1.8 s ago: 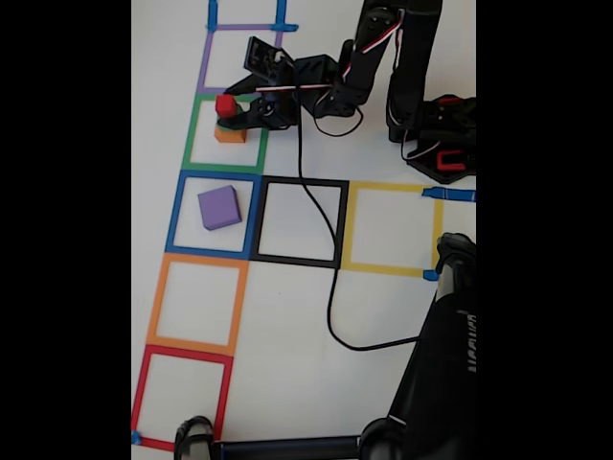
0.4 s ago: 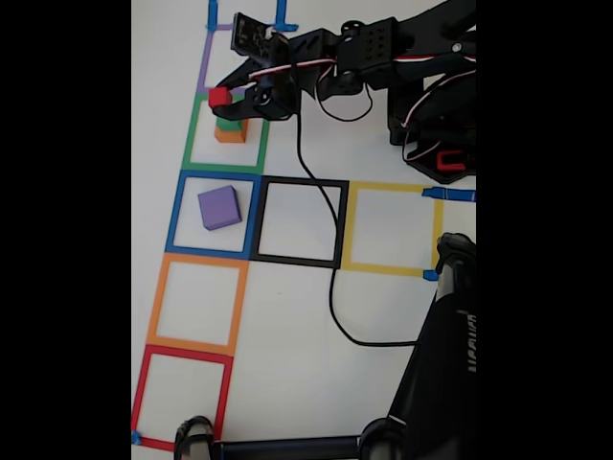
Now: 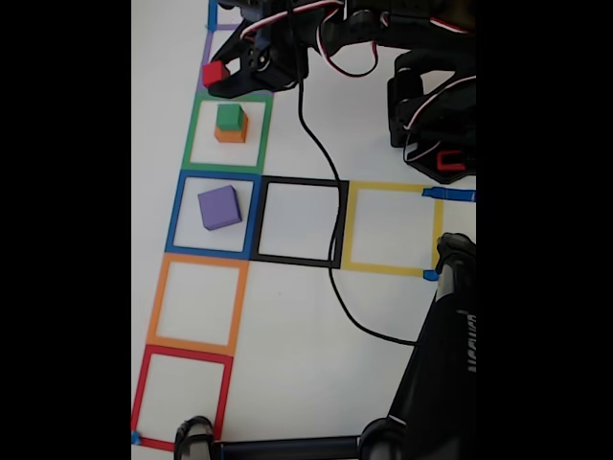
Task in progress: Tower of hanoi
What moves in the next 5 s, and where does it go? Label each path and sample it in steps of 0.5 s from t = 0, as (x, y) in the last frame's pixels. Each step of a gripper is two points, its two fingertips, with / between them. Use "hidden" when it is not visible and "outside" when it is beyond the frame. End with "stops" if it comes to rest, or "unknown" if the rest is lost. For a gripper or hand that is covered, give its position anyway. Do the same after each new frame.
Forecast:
small red cube: (216, 74) (258, 30) (234, 86) (215, 165) (209, 194) (214, 201) stops
black robot gripper: (210, 63)/(209, 92) (251, 15)/(255, 54) (226, 74)/(232, 106) (207, 155)/(213, 181) (202, 185)/(206, 208) (207, 191)/(212, 215) (209, 190)/(214, 215) (205, 182)/(209, 200) (200, 173)/(205, 185) (239, 116)/(240, 132) (277, 59)/(274, 80)

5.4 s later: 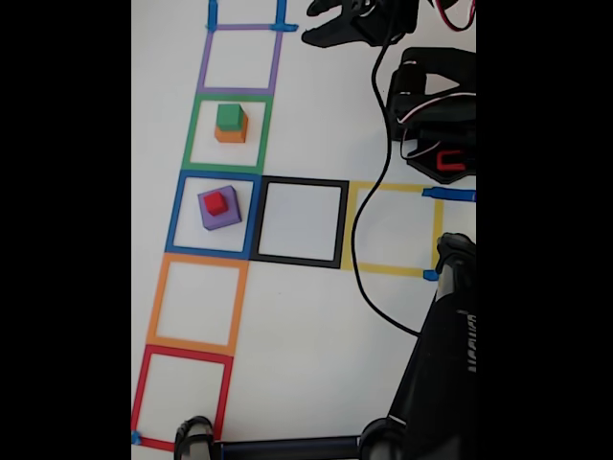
green cube: (230, 118) (230, 118) (230, 118) (230, 118) (230, 118) (230, 118) (229, 118) (226, 117) (219, 112) (235, 85) (266, 24)
black robot gripper: (307, 13)/(302, 37) (272, 42)/(265, 75) (237, 70)/(229, 112) (230, 84)/(222, 127) (227, 92)/(220, 135) (228, 98)/(222, 139) (230, 102)/(224, 136) (227, 103)/(221, 132) (220, 98)/(213, 129) (236, 73)/(229, 100) (269, 21)/(261, 33)

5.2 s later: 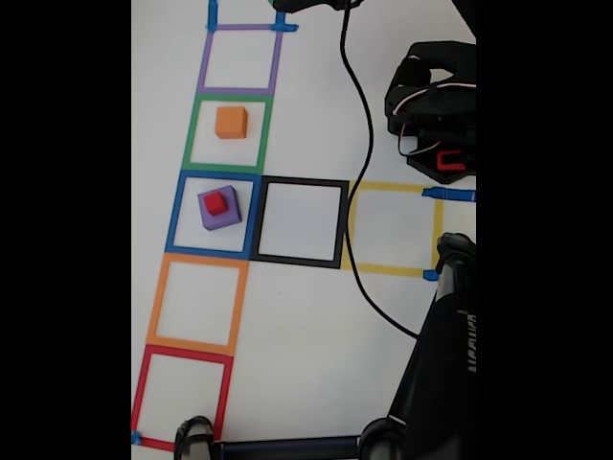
green cube: (279, 0) (257, 18) (250, 35) (248, 48) (247, 57) (247, 60) stops
black robot gripper: (283, 0)/(273, 6) (266, 5)/(255, 30) (254, 24)/(241, 51) (253, 37)/(239, 62) (252, 45)/(239, 70) (252, 49)/(239, 74) (251, 49)/(237, 76) (248, 40)/(236, 63) (247, 34)/(243, 46) (250, 48)/(250, 61) (266, 91)/(270, 104)

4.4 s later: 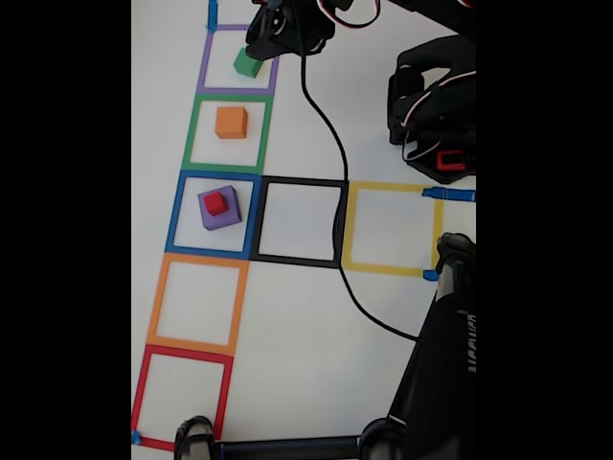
small red cube: (216, 203) (216, 203) (216, 203) (216, 203) (216, 203) (216, 203) (216, 203) (215, 203) (217, 196) (231, 158) (244, 120)
black robot gripper: (247, 39)/(246, 53) (263, 82)/(266, 96) (244, 137)/(256, 173) (230, 158)/(245, 204) (219, 170)/(237, 221) (209, 182)/(230, 236) (206, 191)/(224, 239) (208, 192)/(217, 224) (214, 185)/(217, 210) (229, 146)/(231, 173) (244, 107)/(246, 137)

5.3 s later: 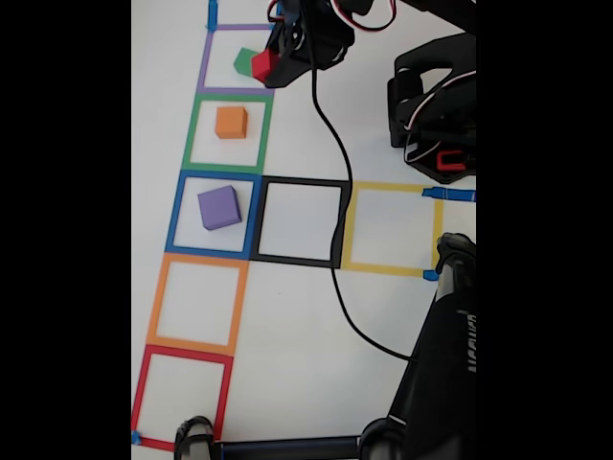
small red cube: (264, 65) (287, 7) (256, 34) (251, 41) (247, 49) (245, 52) stops
black robot gripper: (265, 52)/(266, 85) (288, 0)/(286, 25) (260, 24)/(252, 49) (254, 31)/(246, 55) (249, 38)/(241, 61) (246, 41)/(236, 65) (245, 41)/(232, 68) (244, 41)/(228, 71) (249, 24)/(241, 43) (269, 11)/(265, 26) (258, 32)/(252, 64)

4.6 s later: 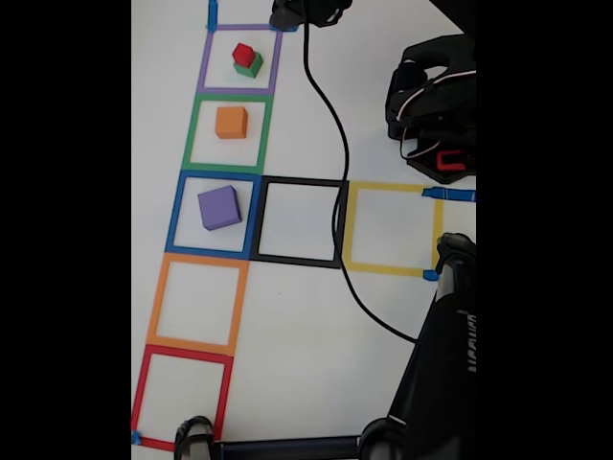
orange cube: (231, 123) (231, 123) (231, 123) (231, 123) (231, 123) (231, 123) (231, 122) (230, 119) (228, 108) (245, 88) (264, 77)
black robot gripper: (273, 9)/(270, 24) (254, 38)/(248, 74) (235, 67)/(226, 125) (233, 78)/(225, 137) (232, 91)/(226, 148) (233, 101)/(227, 154) (232, 103)/(225, 145) (232, 101)/(223, 136) (230, 89)/(223, 126) (246, 67)/(246, 112) (260, 52)/(267, 106)

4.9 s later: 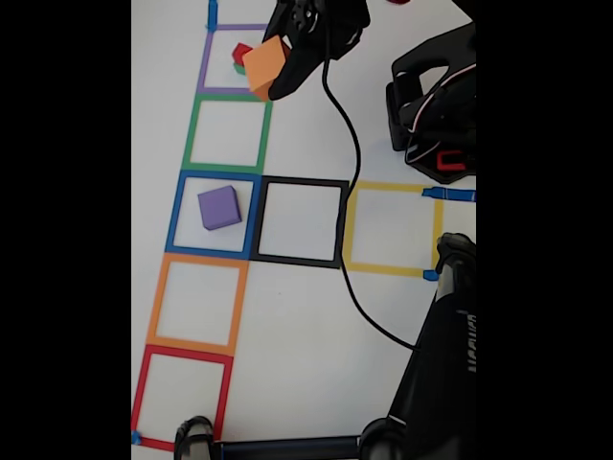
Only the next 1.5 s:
orange cube: (267, 68) (250, 113) (232, 158) (218, 195)
black robot gripper: (263, 42)/(270, 98) (246, 90)/(253, 140) (229, 137)/(235, 181) (215, 175)/(221, 215)

